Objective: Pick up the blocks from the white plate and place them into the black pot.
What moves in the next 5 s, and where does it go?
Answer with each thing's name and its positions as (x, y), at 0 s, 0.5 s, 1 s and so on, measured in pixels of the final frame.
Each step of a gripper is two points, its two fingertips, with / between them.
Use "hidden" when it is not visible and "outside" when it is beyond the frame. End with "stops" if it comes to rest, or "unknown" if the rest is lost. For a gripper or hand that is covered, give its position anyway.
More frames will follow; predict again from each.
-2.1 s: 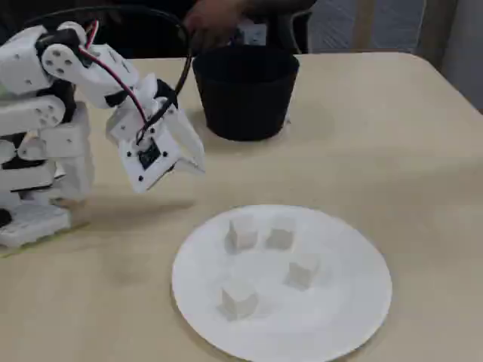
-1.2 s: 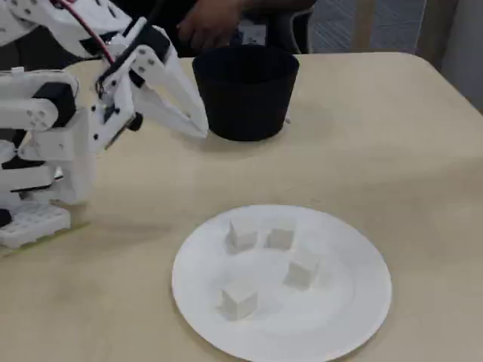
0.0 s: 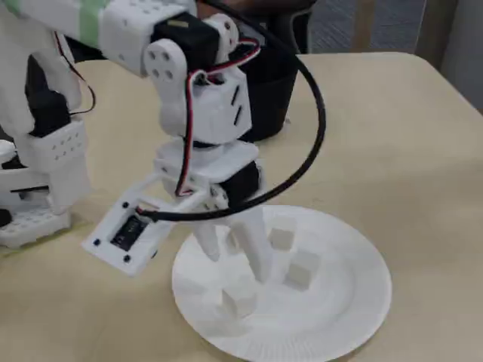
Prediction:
white cube: (239, 299) (238, 297) (265, 252) (325, 167) hidden hidden hidden hidden hidden hidden hidden
gripper: (215, 262)/(258, 284) (218, 290)/(263, 320) (234, 301)/(249, 310) (333, 129)/(350, 119) (267, 47)/(275, 34) (246, 50)/(253, 33) (251, 57)/(255, 50) (274, 145)/(274, 145) (286, 216)/(286, 216) (281, 251)/(340, 265) (272, 269)/(314, 286)

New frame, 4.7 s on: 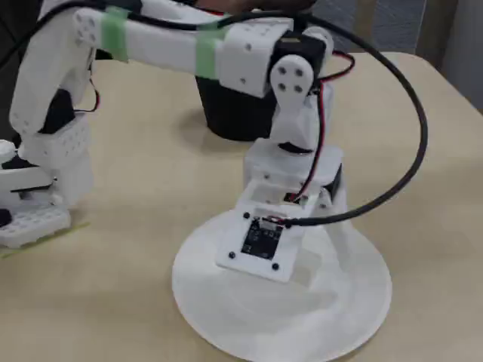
white cube: (303, 270) (305, 270) (356, 185) (319, 38) (273, 29) (239, 51) hidden hidden hidden hidden hidden
gripper: (276, 254)/(337, 272) (282, 273)/(299, 281) (344, 227)/(365, 227) (327, 29)/(339, 14) (249, 42)/(253, 30) (244, 57)/(254, 24) (267, 80)/(267, 80) (274, 134)/(274, 134) (208, 196)/(209, 196) (185, 211)/(217, 213) (201, 211)/(201, 211)

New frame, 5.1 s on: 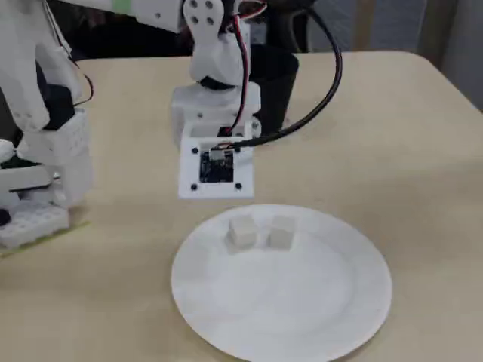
white cube: (243, 232) (243, 232) (243, 232) (243, 232) (243, 232) hidden hidden (299, 70) (245, 42) hidden hidden
gripper: (214, 201)/(214, 201) (229, 200)/(230, 200) (225, 204)/(268, 202) (207, 210)/(257, 209) (203, 224)/(247, 225) (210, 238)/(245, 238) (250, 220)/(268, 216) (293, 70)/(303, 57) (241, 51)/(246, 39) (241, 60)/(253, 31) (298, 123)/(298, 122)

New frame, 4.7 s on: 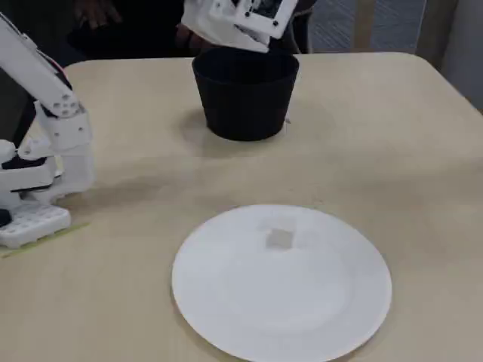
white cube: (281, 233) (281, 233) (281, 233) (281, 233) (281, 233) hidden (344, 69) hidden hidden hidden hidden
gripper: (270, 50)/(270, 49) (285, 172)/(285, 172) (263, 195)/(301, 201) (242, 210)/(288, 223) (254, 233)/(275, 239) (293, 217)/(311, 216) (318, 31)/(328, 17) (263, 70)/(270, 58) (258, 66)/(272, 35) (281, 65)/(281, 65) (241, 97)/(241, 97)

